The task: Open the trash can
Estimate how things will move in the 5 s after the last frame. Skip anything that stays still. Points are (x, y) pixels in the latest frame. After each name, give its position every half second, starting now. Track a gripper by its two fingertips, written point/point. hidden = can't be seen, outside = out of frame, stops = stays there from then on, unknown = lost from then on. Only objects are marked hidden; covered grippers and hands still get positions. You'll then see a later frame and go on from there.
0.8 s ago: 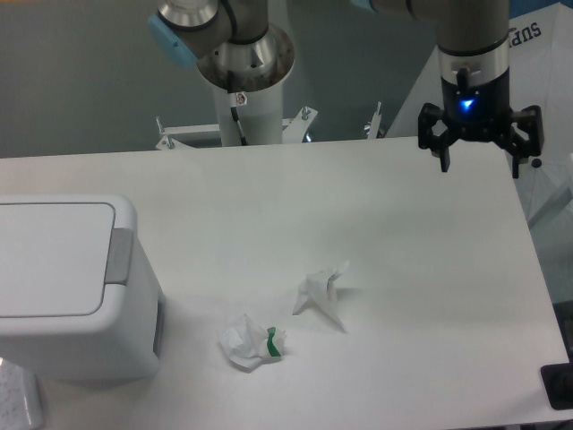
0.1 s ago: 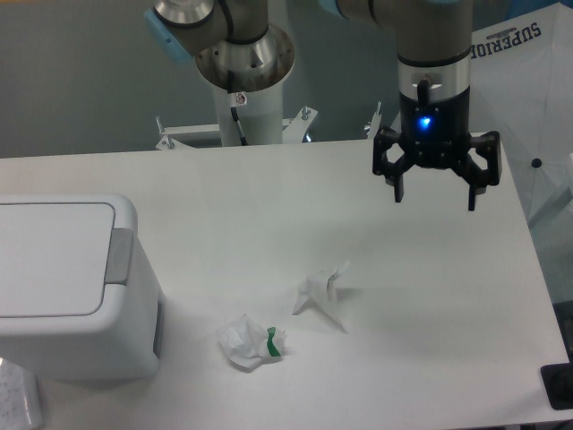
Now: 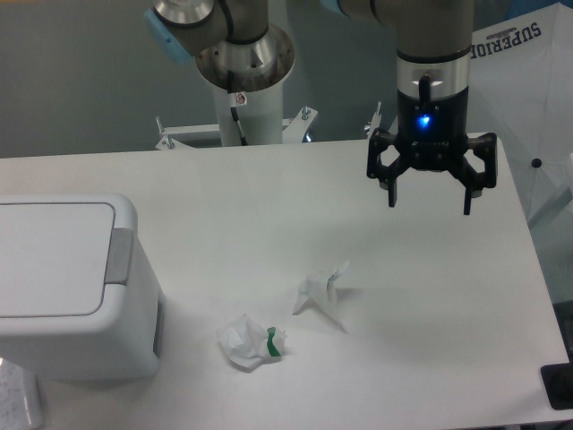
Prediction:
gripper: (472, 189)/(401, 185) (420, 207)/(348, 208) (309, 231)/(239, 234) (238, 245)/(165, 243) (195, 247)/(122, 240) (198, 250)/(127, 244) (201, 249)/(131, 244) (203, 253)/(132, 248) (203, 255)/(133, 250) stops

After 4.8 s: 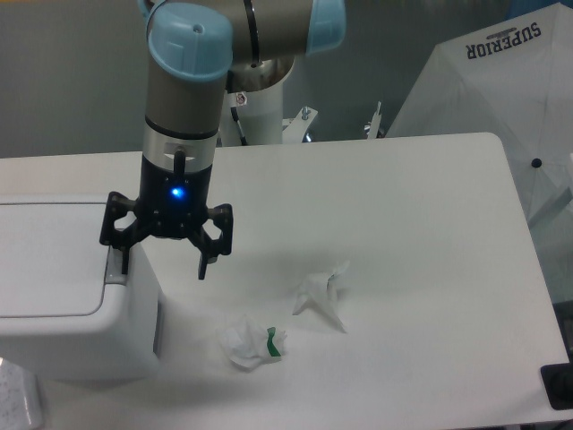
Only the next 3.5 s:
white trash can lid: (52, 259) (52, 259) (52, 259) (52, 259) (52, 259) (52, 259) (38, 249) hidden

